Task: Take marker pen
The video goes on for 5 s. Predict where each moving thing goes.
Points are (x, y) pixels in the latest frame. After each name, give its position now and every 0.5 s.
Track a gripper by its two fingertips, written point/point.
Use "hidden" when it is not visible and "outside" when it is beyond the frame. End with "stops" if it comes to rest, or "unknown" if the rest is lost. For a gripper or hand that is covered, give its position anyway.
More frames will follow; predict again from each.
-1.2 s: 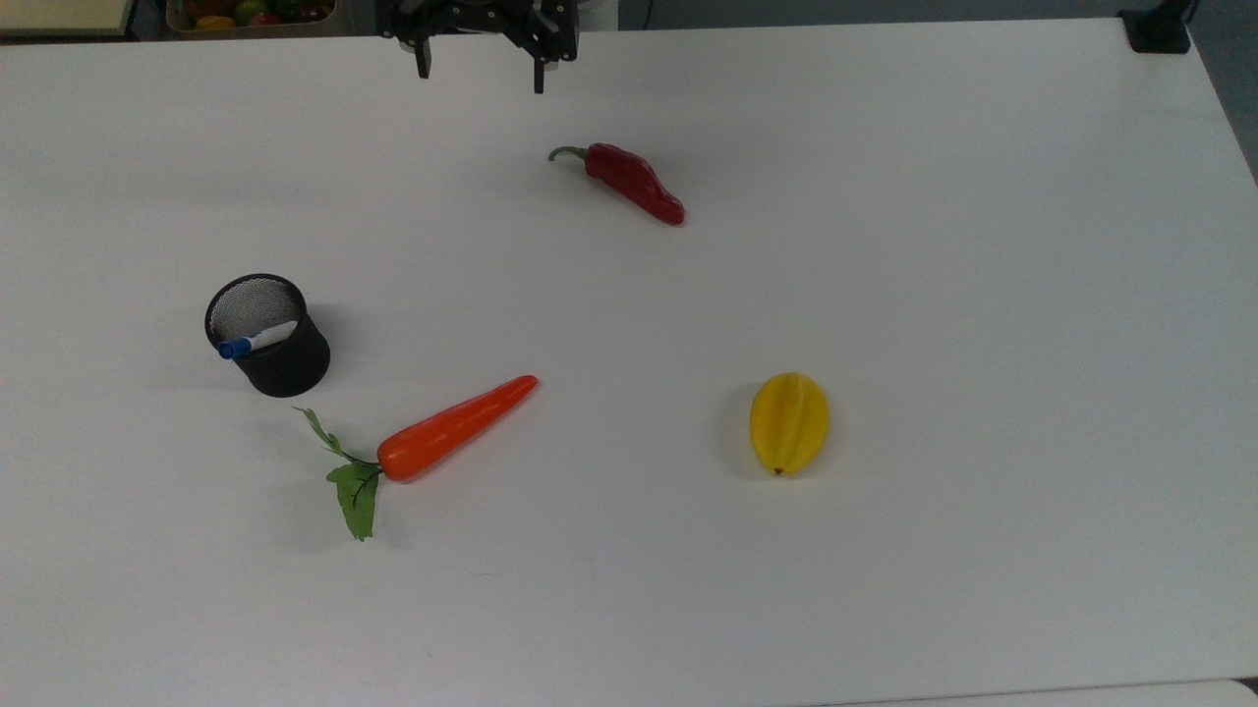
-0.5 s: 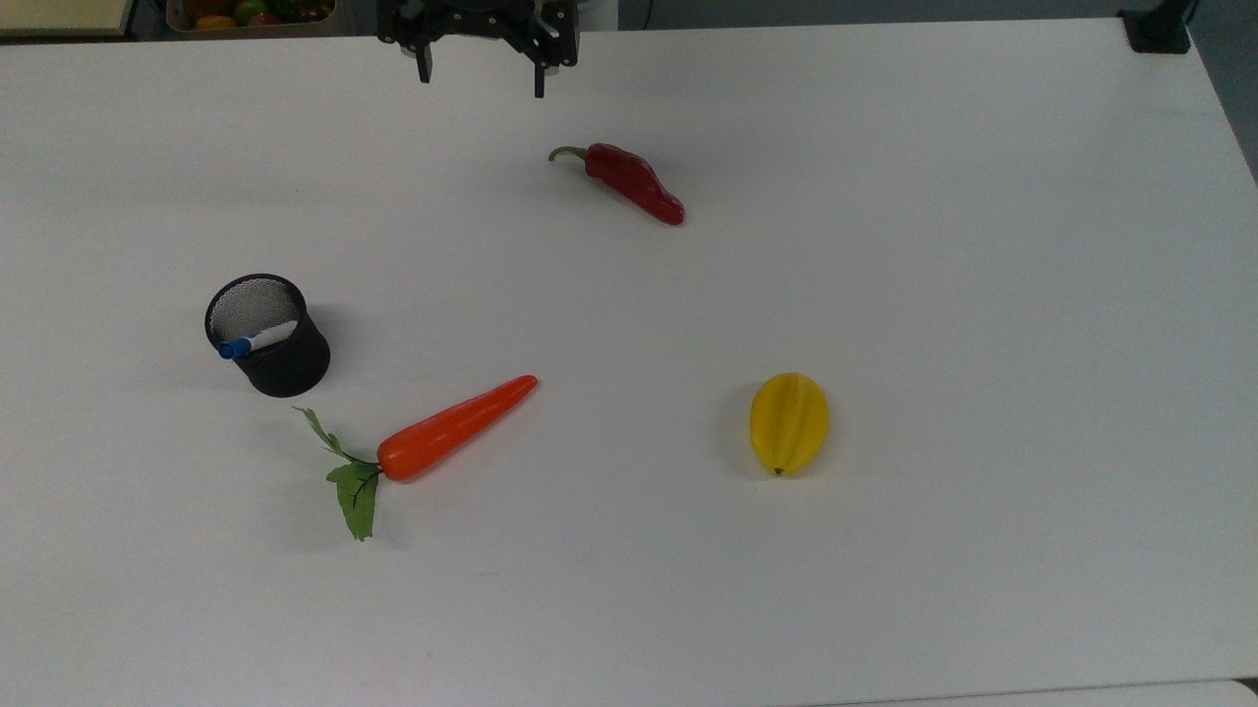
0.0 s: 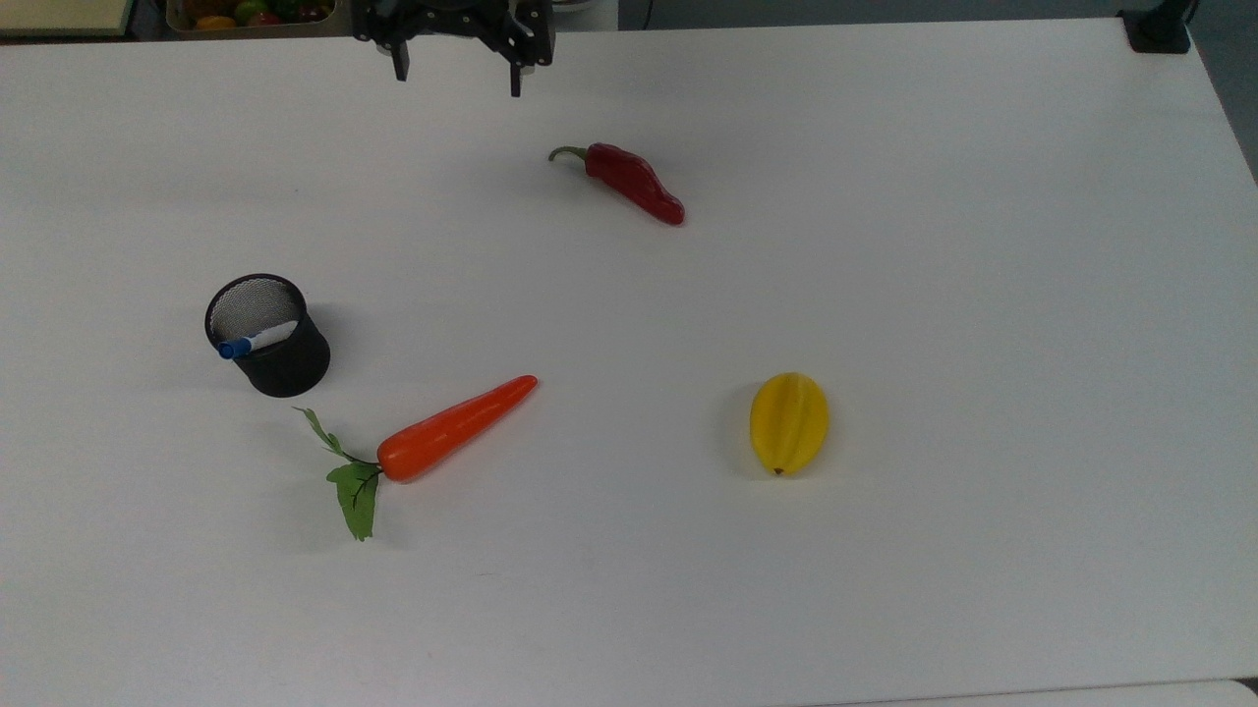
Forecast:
white marker with blue cap: (258, 340) (258, 340) (258, 340) (258, 340) (258, 340) (258, 340) (258, 340) (258, 340) (237, 332) (201, 302) (259, 273)
gripper: (410, 76)/(512, 90) (321, 74)/(423, 94) (217, 131)/(315, 161) (179, 216)/(274, 251) (186, 294)/(270, 324) (194, 327)/(261, 352) (208, 349)/(242, 361) (216, 353)/(235, 360) (200, 348)/(218, 355) (141, 300)/(161, 308) (197, 271)/(218, 278)

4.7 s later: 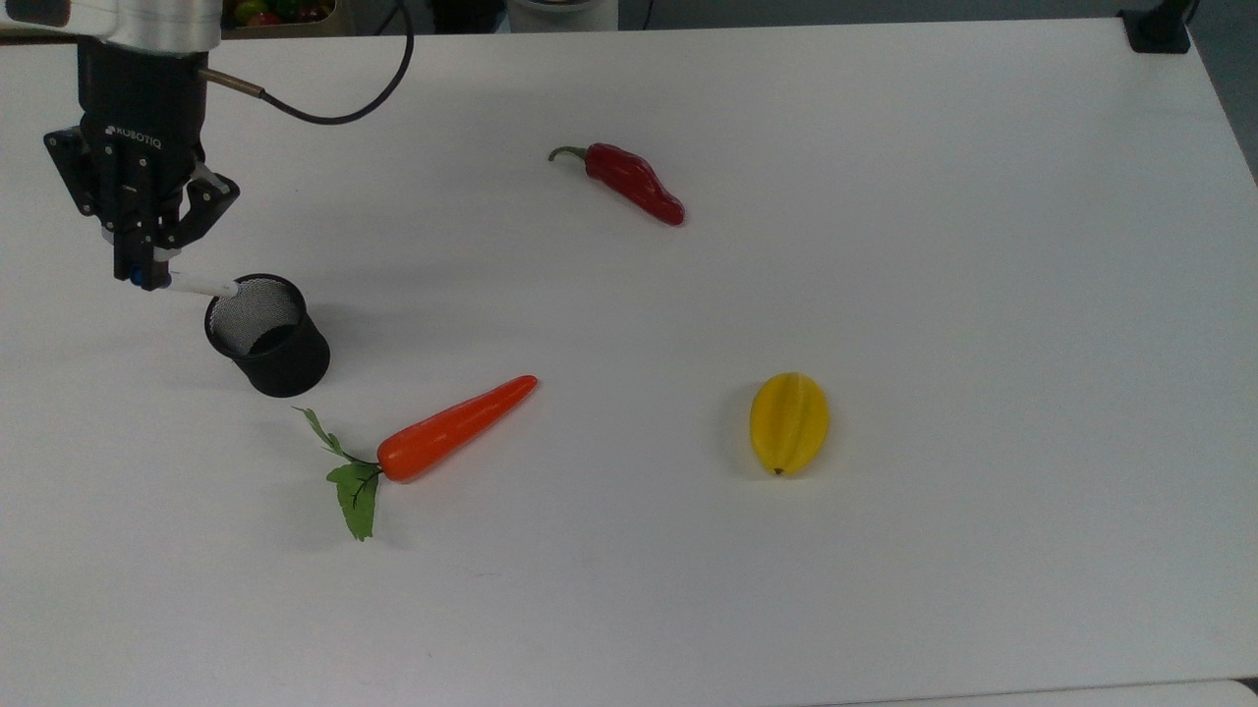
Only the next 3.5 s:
white marker with blue cap: (185, 283) (328, 262) (459, 227) (535, 216) (556, 231) (563, 274) (562, 287) (562, 287)
gripper: (131, 277)/(152, 285) (288, 269)/(309, 275) (448, 247)/(468, 251) (505, 245)/(524, 248) (541, 275)/(559, 278) (546, 286)/(575, 289) (515, 275)/(604, 285) (460, 161)/(560, 170)

